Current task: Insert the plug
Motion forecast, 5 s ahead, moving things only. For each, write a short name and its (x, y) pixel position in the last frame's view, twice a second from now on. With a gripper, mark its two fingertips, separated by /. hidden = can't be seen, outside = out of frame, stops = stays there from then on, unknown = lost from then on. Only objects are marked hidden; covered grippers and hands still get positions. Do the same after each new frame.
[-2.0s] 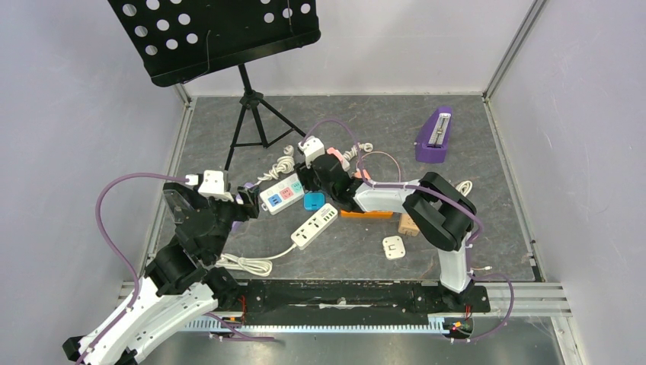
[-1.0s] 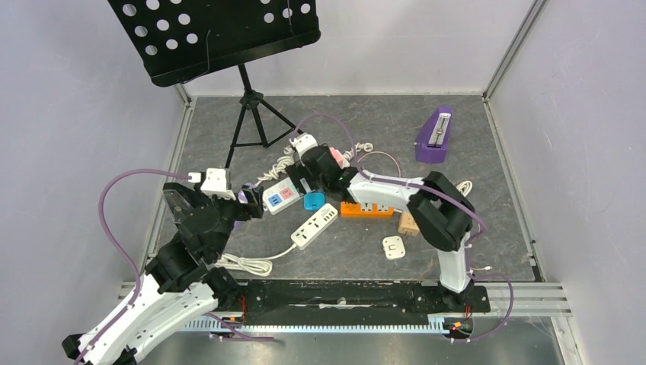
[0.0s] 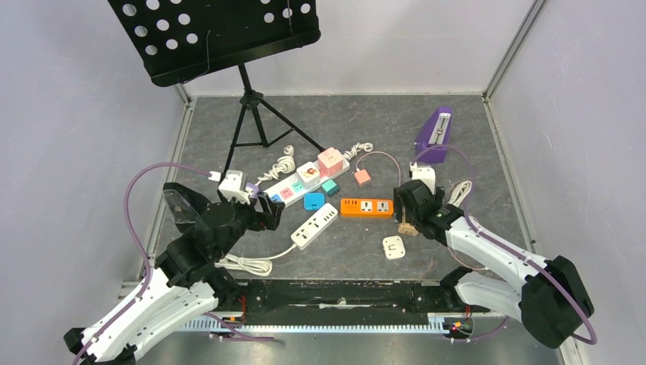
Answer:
tan cube adapter: (409, 224) (404, 219) (374, 188) (346, 173) (339, 175) (339, 175) (337, 180) (329, 209) (327, 219) (326, 218) (325, 200)
robot's left gripper: (258, 199)/(283, 202) (263, 203)/(288, 205) (290, 197)/(310, 203) (328, 177)/(341, 185) (336, 168)/(342, 180) (342, 179)/(343, 188) (338, 188)/(343, 199) (323, 214)/(326, 232) (323, 218)/(325, 236) (322, 218)/(325, 235) (304, 199)/(315, 220)
robot's right gripper: (401, 211)/(430, 211) (401, 217)/(419, 218) (368, 178)/(382, 176) (343, 164)/(347, 156) (337, 171)/(336, 160) (337, 170)/(334, 160) (327, 188)/(329, 167) (334, 218)/(330, 192) (330, 225)/(326, 198) (324, 225)/(321, 207) (320, 209)/(322, 191)

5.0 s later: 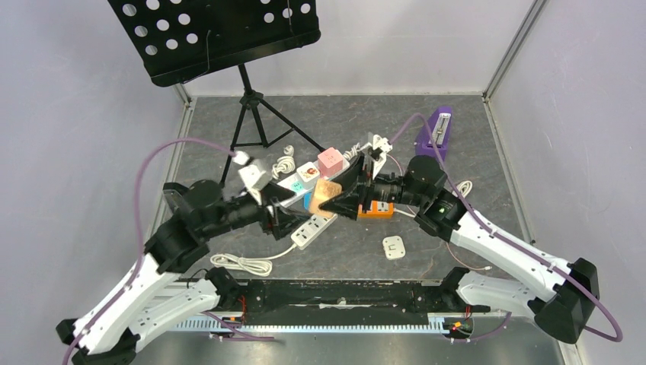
tan cube adapter: (325, 198) (294, 198) (284, 185) hidden hidden hidden (286, 186) (286, 186) hidden hidden (287, 187)
robot's left gripper: (297, 194)/(310, 214) (241, 180)/(260, 184) (217, 186)/(237, 183) (202, 191)/(222, 185) stops
robot's right gripper: (320, 205)/(323, 187) (290, 200)/(303, 189) (277, 186)/(292, 178) (277, 183)/(293, 176) (277, 185)/(293, 178) (277, 188)/(293, 180) (277, 190)/(293, 183) (277, 189)/(294, 182) (278, 193)/(299, 182) (272, 189)/(295, 176) (275, 183)/(296, 172)

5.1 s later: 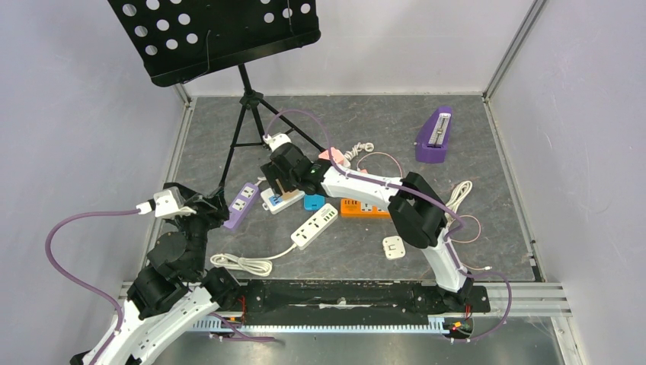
robot's left gripper: (202, 192)/(221, 186) (202, 193)/(221, 187) (201, 193)/(221, 187) (201, 193)/(221, 187) (206, 192)/(232, 185) (234, 190)/(260, 189) (262, 197)/(286, 200) (269, 199)/(291, 202) (270, 200)/(292, 202) (273, 201)/(295, 202) (284, 197)/(305, 199)
robot's right gripper: (276, 186)/(296, 174) (278, 189)/(293, 179) (279, 193)/(294, 184) (277, 190)/(293, 182) (273, 175)/(298, 163) (318, 177)/(340, 169) (376, 217)/(402, 212) (377, 218)/(402, 213) (355, 179)/(376, 174) (358, 173)/(369, 170) (360, 165)/(371, 162)

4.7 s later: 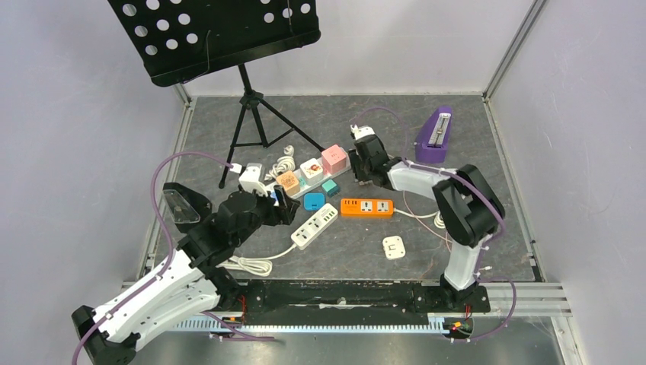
small pink charger plug with cable: (362, 178) (371, 175) (371, 185) (373, 188) (373, 191) (371, 191) (367, 197) (367, 201) stops
robot's left gripper: (276, 199)/(298, 201) (295, 188)/(316, 190) (350, 173)/(366, 177) (362, 186)/(374, 189) (366, 193)/(372, 196) (370, 187)/(373, 193) (367, 194)/(367, 201) (369, 201)/(369, 207) (369, 202)/(369, 208) (370, 184)/(372, 204) (341, 152)/(355, 173)
robot's right gripper: (358, 172)/(369, 169) (361, 179)/(372, 174) (363, 188)/(372, 179) (361, 192)/(370, 182) (360, 196)/(368, 186) (363, 196)/(386, 179) (390, 193)/(414, 194) (399, 193)/(424, 197) (399, 193)/(427, 197) (399, 186)/(429, 190) (375, 177)/(398, 173)

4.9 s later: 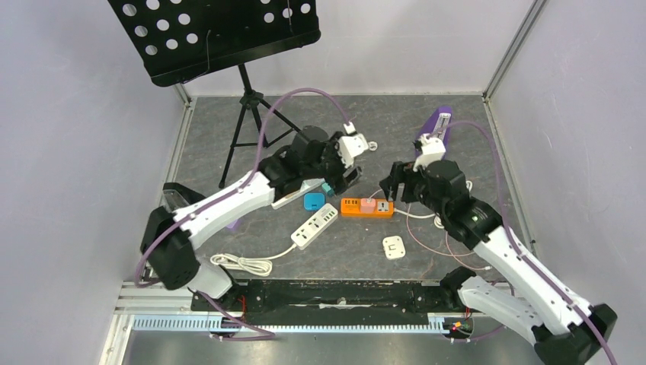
small teal charger plug: (330, 188) hidden hidden hidden (333, 179) (338, 182) (341, 188) (342, 188) (347, 188) (376, 199) hidden
robot's left gripper: (348, 159)/(359, 181) (282, 140)/(312, 152) (269, 162)/(298, 169) (270, 168)/(300, 175) (279, 170)/(307, 175) (310, 175)/(334, 181) (329, 184)/(346, 188) (339, 187)/(340, 187) (339, 184)/(342, 187) (379, 199)/(380, 204) (397, 212)/(398, 217)
robot's right gripper: (381, 182)/(404, 178) (325, 183)/(346, 171) (324, 189)/(337, 179) (327, 185)/(335, 179) (330, 184)/(338, 176) (334, 190)/(341, 179) (334, 194)/(340, 182) (334, 194)/(340, 182) (354, 184)/(376, 168) (418, 166)/(448, 169) (446, 163)/(474, 172)

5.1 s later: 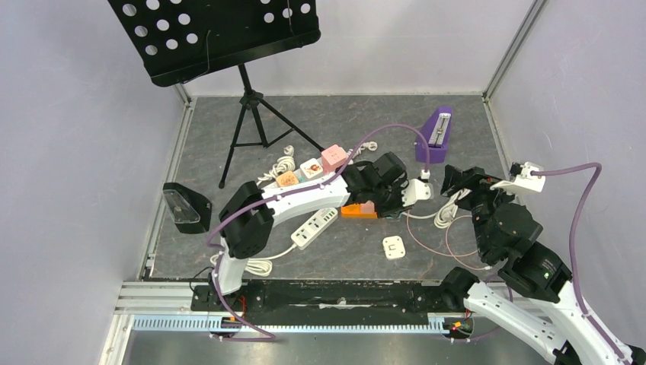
robot's left gripper: (397, 210)/(398, 215) (391, 203)/(391, 209) (390, 202)/(391, 207) (390, 205)/(391, 210) (387, 206)/(388, 211) (387, 205)/(388, 210) (387, 195)/(390, 209) (368, 203)/(373, 217) (348, 203)/(359, 210) (347, 198)/(358, 204) (346, 198)/(357, 204)
robot's right gripper: (447, 164)/(475, 172) (448, 164)/(476, 173) (448, 164)/(477, 173) (447, 165)/(476, 174) (446, 166)/(474, 174) (443, 165)/(472, 174) (435, 166)/(465, 173) (394, 179)/(422, 179) (383, 206)/(396, 204) (383, 205)/(390, 204) (382, 202)/(389, 202)

